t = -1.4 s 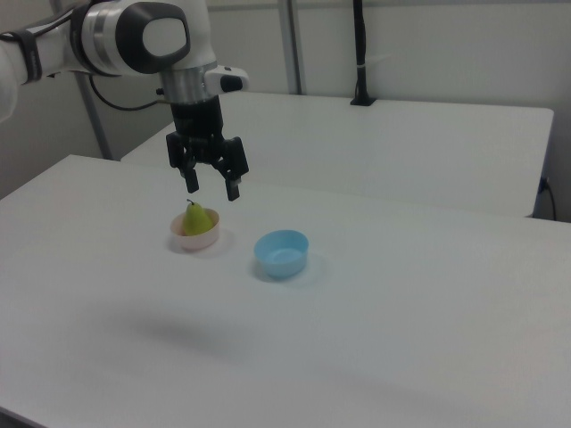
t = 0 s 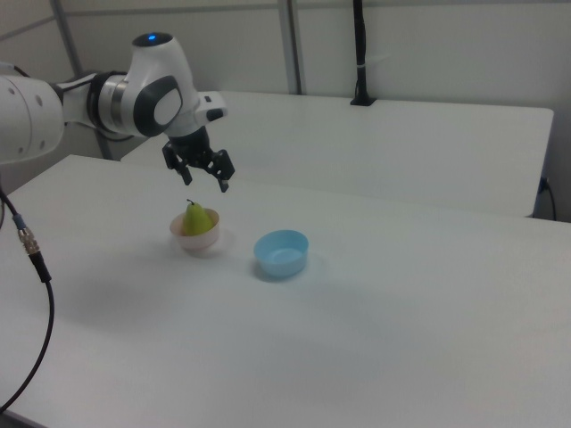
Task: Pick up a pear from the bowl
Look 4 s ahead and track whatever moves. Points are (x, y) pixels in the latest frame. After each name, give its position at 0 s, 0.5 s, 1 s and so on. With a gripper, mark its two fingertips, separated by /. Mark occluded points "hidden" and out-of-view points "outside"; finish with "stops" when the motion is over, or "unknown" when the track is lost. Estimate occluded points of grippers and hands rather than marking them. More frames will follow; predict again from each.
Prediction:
green pear: (196, 221) (196, 221) (198, 222) (193, 217) (194, 221) (198, 230) (206, 266) (210, 280) (213, 288)
gripper: (225, 190)/(192, 184) (209, 206)/(177, 203) (215, 221)/(186, 220) (209, 222)/(183, 222) (201, 193)/(173, 192) (215, 224)/(181, 223) (225, 271)/(192, 273) (234, 278)/(195, 280) (238, 247)/(198, 248)

